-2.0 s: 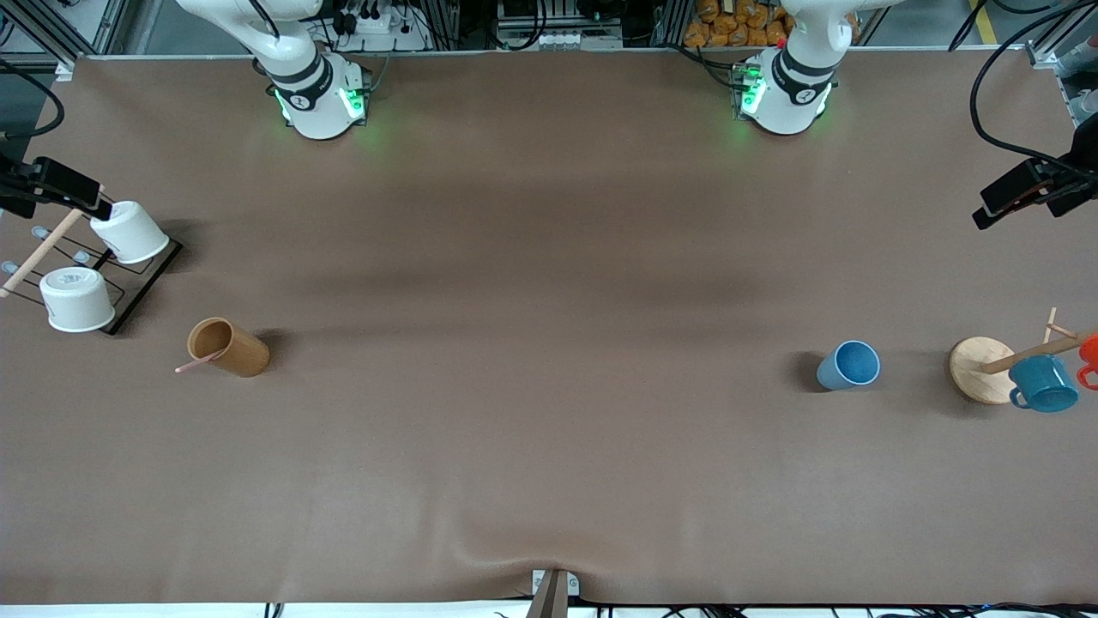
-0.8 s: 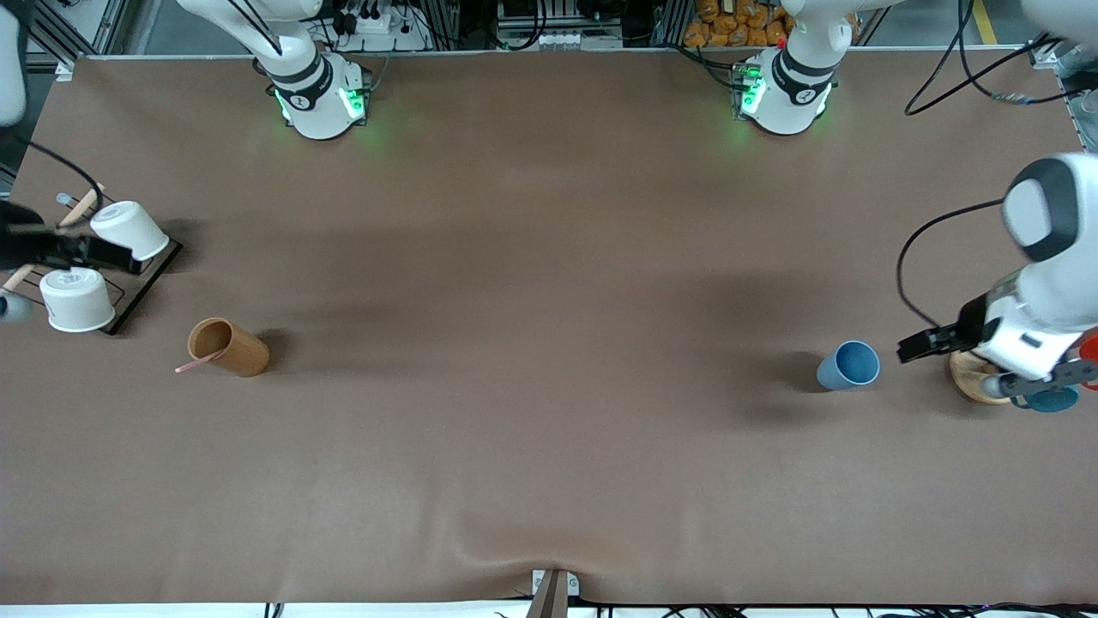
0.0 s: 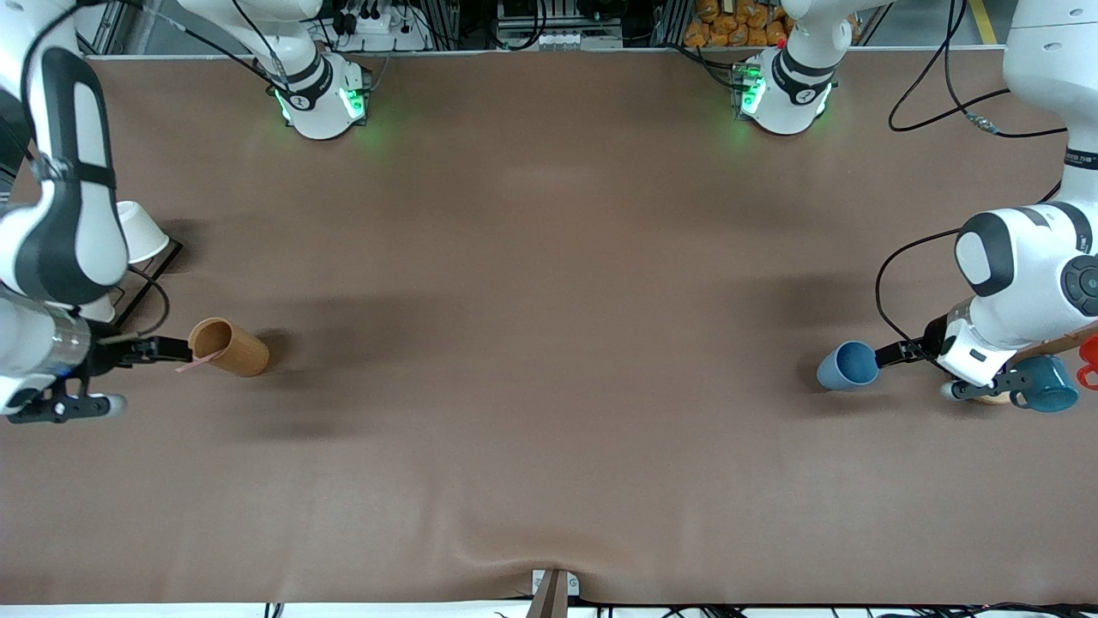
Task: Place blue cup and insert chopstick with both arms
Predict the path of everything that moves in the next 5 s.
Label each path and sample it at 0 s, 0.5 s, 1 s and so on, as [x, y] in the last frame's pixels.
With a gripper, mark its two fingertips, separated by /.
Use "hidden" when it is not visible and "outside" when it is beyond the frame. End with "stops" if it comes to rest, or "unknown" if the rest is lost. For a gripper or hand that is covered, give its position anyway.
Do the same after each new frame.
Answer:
blue cup: [849, 366] [848, 366] [846, 366] [834, 366] [790, 371] [760, 369] [700, 350] [642, 332] [598, 326] [579, 319] [567, 314]
pink chopstick: [213, 357] [213, 357] [213, 357] [213, 355] [213, 355] [209, 355] [207, 344] [206, 336] [206, 345] [245, 357] [296, 369]
robot's left gripper: [882, 364]/[927, 356] [865, 367]/[911, 362] [858, 364]/[889, 361] [854, 366]/[856, 366] [809, 373]/[812, 374] [780, 371]/[782, 371] [727, 354]/[730, 354] [661, 333]/[663, 333] [616, 323]/[619, 323] [598, 316]/[601, 316] [586, 306]/[589, 306]
robot's right gripper: [131, 361]/[187, 355] [147, 373]/[200, 369] [152, 372]/[199, 369] [163, 369]/[202, 368] [172, 369]/[198, 368] [184, 367]/[189, 367] [183, 352]/[188, 351] [171, 351]/[177, 350] [181, 355]/[187, 352] [236, 364]/[243, 361] [274, 380]/[280, 377]

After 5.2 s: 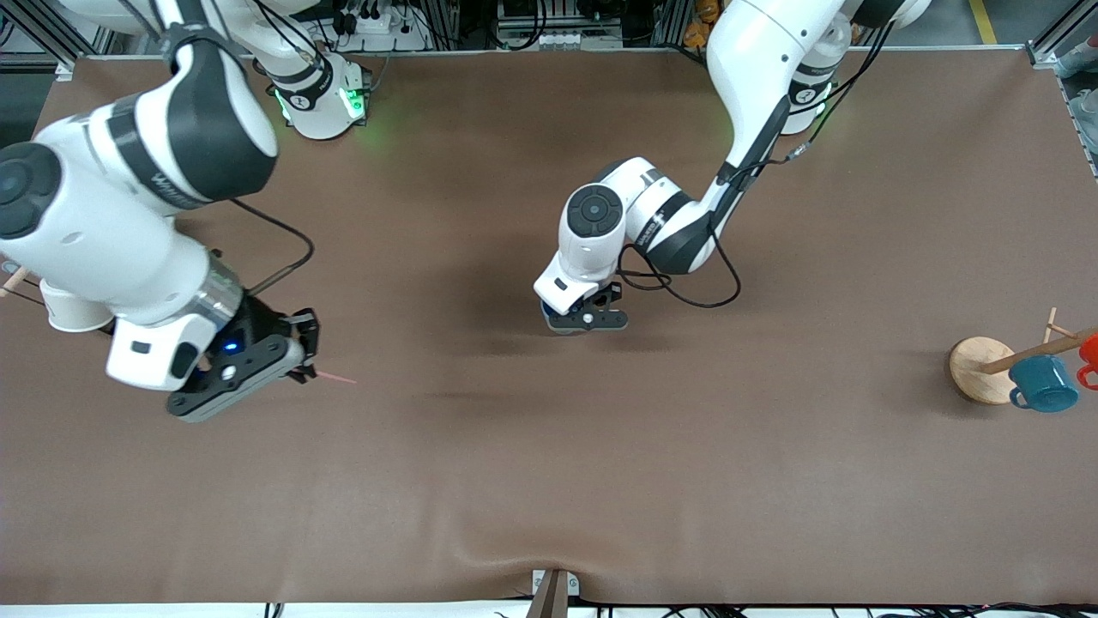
pink chopstick: [319, 374] [366, 363] [440, 336] [500, 312] [524, 304] [540, 299] [556, 295] [563, 295] [564, 295] [570, 297] [578, 299]
robot's left gripper: [580, 307]/[582, 307] [565, 310]/[586, 309] [594, 327]/[647, 320] [735, 346]/[791, 323] [828, 333]/[887, 309] [921, 281]/[990, 264] [993, 256]/[1065, 242] [1004, 225]/[1076, 209] [1003, 224]/[1076, 209] [1006, 219]/[1080, 204] [1005, 195]/[1077, 179]
robot's right gripper: [306, 376]/[312, 372] [359, 366]/[365, 362] [428, 340]/[434, 336] [496, 308]/[502, 304] [536, 286]/[541, 283] [549, 281]/[554, 277] [559, 284]/[564, 281] [566, 287]/[571, 284] [568, 282]/[572, 279] [568, 281]/[575, 276] [550, 292]/[585, 265]

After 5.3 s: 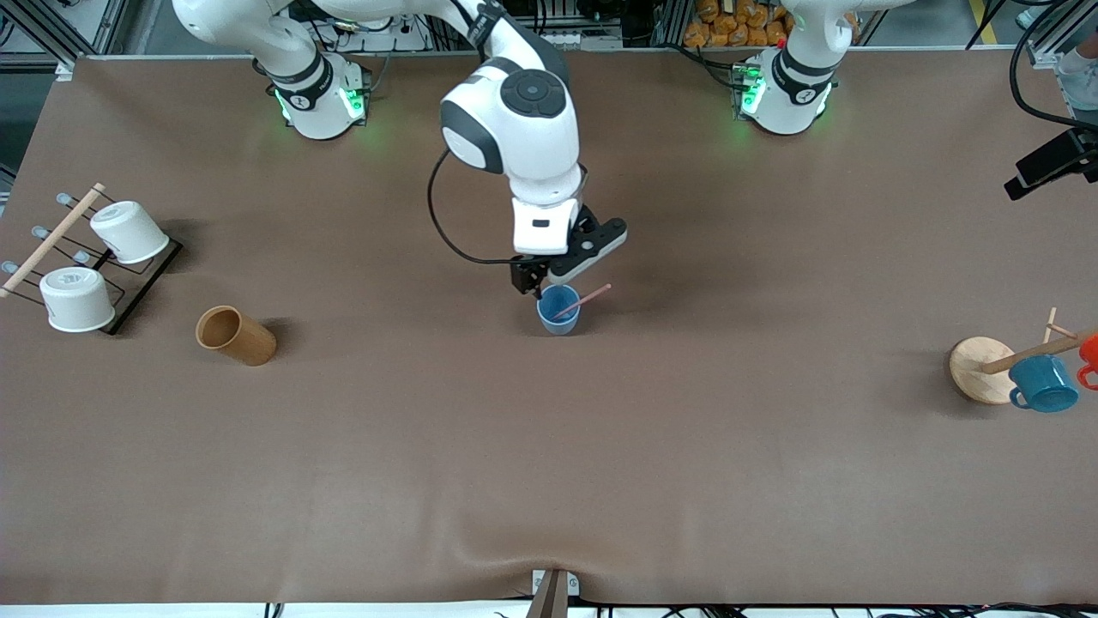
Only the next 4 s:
robot's left gripper: [1011, 194]/[1082, 177] [1017, 190]/[1089, 172] [1027, 189]/[1096, 170] [993, 206]/[1063, 189] [990, 211]/[1059, 195] [989, 213]/[1058, 197] [989, 213]/[1058, 198] [960, 215]/[1030, 203] [943, 214]/[1014, 205]
robot's right gripper: [538, 294]/[579, 264] [467, 314]/[520, 287] [375, 340]/[434, 314] [229, 329]/[295, 313] [74, 278]/[145, 265] [50, 227]/[122, 223] [50, 212]/[122, 212] stops

